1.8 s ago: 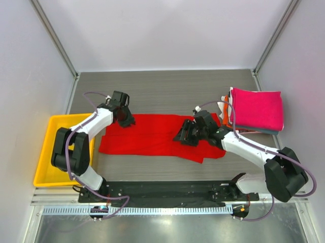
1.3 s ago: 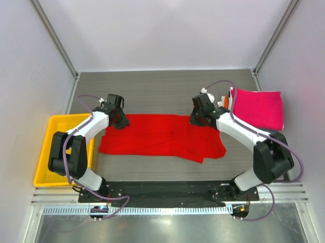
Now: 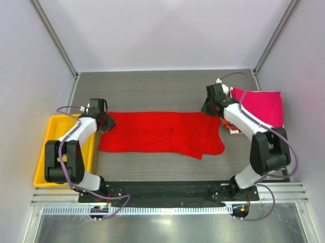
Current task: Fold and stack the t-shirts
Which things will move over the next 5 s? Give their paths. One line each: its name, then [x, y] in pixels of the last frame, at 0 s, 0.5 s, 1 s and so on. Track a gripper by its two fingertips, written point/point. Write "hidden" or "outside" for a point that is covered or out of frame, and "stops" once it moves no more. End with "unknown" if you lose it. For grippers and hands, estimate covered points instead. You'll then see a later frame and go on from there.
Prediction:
red t-shirt: [162, 133] [162, 133] [163, 130] [167, 128] [176, 133] [179, 136] [179, 136] [178, 134] [176, 132] [175, 129] [174, 129]
robot's left gripper: [114, 127]/[115, 126] [114, 120]/[114, 120] [118, 124]/[118, 124] [130, 138]/[130, 138] [160, 171]/[160, 171] [173, 157]/[173, 157] [156, 131]/[156, 131] [149, 144]/[149, 144] [142, 143]/[142, 143] [142, 158]/[145, 158] [149, 166]/[151, 166]
robot's right gripper: [204, 112]/[204, 112] [199, 137]/[199, 137] [201, 137]/[201, 137] [198, 114]/[198, 114] [195, 100]/[196, 100] [196, 99]/[202, 99] [201, 115]/[201, 115] [197, 114]/[197, 114] [182, 104]/[188, 105] [192, 128]/[202, 129] [197, 164]/[205, 165]

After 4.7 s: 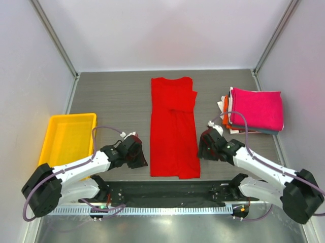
red t-shirt: [174, 129] [174, 129] [174, 129] [174, 129] [174, 129] [174, 128] [174, 126] [174, 114] [174, 111] [173, 109] [173, 108]
robot's left gripper: [144, 165]/[147, 164] [151, 167]/[153, 166] [151, 170]/[153, 169] [151, 172]/[152, 171] [148, 173]/[152, 172] [151, 173]/[155, 171] [153, 171]/[153, 171] [152, 140]/[152, 140] [151, 120]/[151, 120] [150, 114]/[150, 114] [151, 109]/[153, 108]
robot's right gripper: [197, 155]/[206, 156] [196, 167]/[202, 168] [196, 174]/[201, 175] [198, 175]/[198, 175] [198, 174]/[198, 174] [198, 174]/[198, 174] [198, 171]/[198, 171] [197, 140]/[198, 140] [199, 117]/[199, 117] [196, 112]/[196, 112] [192, 106]/[199, 108]

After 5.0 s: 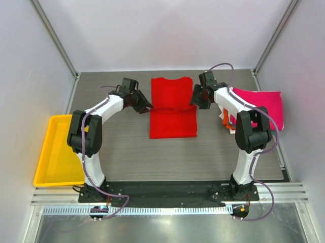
red t-shirt: [173, 108] [173, 108] [173, 108] [173, 108] [173, 108] [173, 112] [174, 122] [175, 124] [175, 121] [175, 119] [175, 117]
robot's left gripper: [150, 110]/[153, 107] [145, 125]/[151, 119] [146, 136]/[153, 131] [147, 139]/[152, 134] [150, 136]/[153, 134] [151, 140]/[151, 140] [151, 148]/[151, 148] [154, 151]/[154, 151] [156, 138]/[156, 138] [151, 120]/[151, 120] [150, 108]/[150, 108]
robot's right gripper: [191, 105]/[200, 108] [195, 121]/[202, 124] [192, 132]/[198, 135] [193, 134]/[196, 135] [194, 135]/[195, 135] [196, 136]/[196, 136] [200, 144]/[200, 144] [205, 141]/[205, 141] [205, 125]/[206, 125] [201, 108]/[202, 108] [197, 99]/[198, 99]

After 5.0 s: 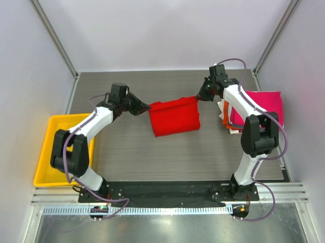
red t-shirt: [175, 116] [174, 110] [173, 110] [174, 111] [175, 114] [175, 114] [173, 115] [167, 119] stops
robot's left gripper: [150, 107]/[150, 107] [150, 101]/[150, 101] [143, 105]/[150, 95] [147, 116]/[155, 108] [148, 120]/[154, 115] [167, 110]/[167, 110] [159, 122]/[159, 122] [147, 125]/[152, 123] [138, 114]/[148, 108] [141, 115]/[148, 111] [144, 111]/[149, 108]
robot's right gripper: [197, 98]/[197, 98] [193, 92]/[193, 92] [190, 94]/[199, 98] [191, 116]/[195, 117] [192, 118]/[200, 122] [183, 115]/[183, 115] [190, 122]/[190, 122] [196, 120]/[203, 122] [184, 106]/[195, 110] [177, 106]/[186, 110] [178, 105]/[184, 108]

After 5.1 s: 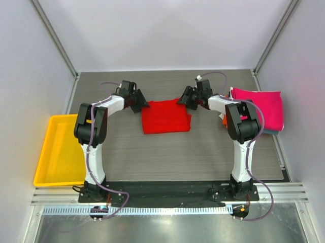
red t-shirt: [166, 116] [166, 116] [166, 116] [166, 113] [181, 109] [223, 107] [254, 108] [262, 109] stops
robot's left gripper: [144, 110]/[149, 106] [139, 109]/[146, 104] [144, 107]/[147, 104] [145, 105]/[145, 105] [153, 93]/[153, 92] [201, 89]/[201, 89] [238, 93]/[238, 93] [245, 95]/[245, 95] [245, 94]/[245, 94] [246, 95]/[246, 95] [251, 96]/[251, 96]
robot's right gripper: [177, 104]/[184, 107] [177, 102]/[185, 106] [178, 102]/[183, 105] [179, 105]/[180, 105] [197, 90]/[197, 90] [255, 93]/[255, 94] [294, 100]/[294, 100] [301, 104]/[302, 104] [296, 105]/[296, 105] stops

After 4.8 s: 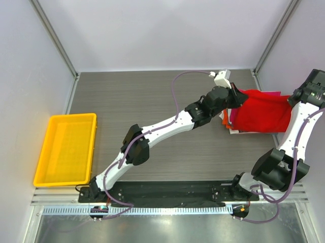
red t-shirt: [263, 112] [262, 109] [261, 107] [259, 107] stops
robot's left gripper: [248, 96]/[248, 96] [252, 93]/[252, 93] [250, 89]/[250, 89] [242, 87]/[242, 87] [222, 84]/[230, 78] [207, 70]/[220, 65] [236, 82]/[242, 81] [236, 108]/[237, 108] [233, 98]/[235, 97] [219, 96]/[221, 96] [186, 95]/[188, 95]
robot's right gripper: [296, 106]/[296, 106] [297, 105]/[298, 105] [296, 104]/[296, 104] [291, 103]/[291, 103] [282, 89]/[292, 105] [288, 88]/[294, 96] [285, 95]/[285, 95] [284, 101]/[284, 101] [281, 98]/[281, 98] [267, 113]/[267, 113] [280, 113]/[280, 113]

